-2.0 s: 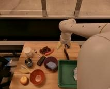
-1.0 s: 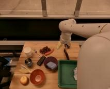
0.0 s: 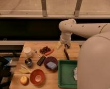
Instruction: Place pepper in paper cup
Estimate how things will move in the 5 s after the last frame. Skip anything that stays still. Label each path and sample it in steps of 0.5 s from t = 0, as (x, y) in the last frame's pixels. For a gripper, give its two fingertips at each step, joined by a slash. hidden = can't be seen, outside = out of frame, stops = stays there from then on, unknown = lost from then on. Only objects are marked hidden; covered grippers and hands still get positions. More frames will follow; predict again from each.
robot's right gripper: (59, 49)/(70, 46) (55, 46)/(66, 42) (49, 44)/(60, 40) (49, 45)/(60, 42) (48, 51)/(58, 49) (47, 52)/(57, 51) (48, 50)/(58, 49) (46, 51)/(56, 50) (46, 53)/(55, 51) (46, 54)/(55, 52) (48, 54)/(57, 52)

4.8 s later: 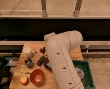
red chili pepper: hidden hidden hidden hidden hidden (50, 46) (43, 44) (35, 45) (33, 46) (31, 45) (25, 47)
robot's right gripper: (47, 54)/(56, 52) (48, 53)/(58, 52) (49, 52)/(57, 51) (52, 52)/(54, 52) (52, 51)/(54, 50) (51, 46)/(53, 45) (44, 45)/(46, 44) (36, 46)/(38, 45) (34, 46)/(36, 45) (33, 46)/(35, 45) (26, 46)/(28, 45)

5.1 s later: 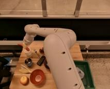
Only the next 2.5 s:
red chili pepper: (24, 47) (26, 48) (27, 49) (28, 48) stops
robot's right gripper: (26, 47)/(28, 46) (27, 49)/(29, 47) (26, 50)/(32, 46) (25, 52)/(33, 46) (24, 48)/(33, 42) (27, 42)/(36, 37)

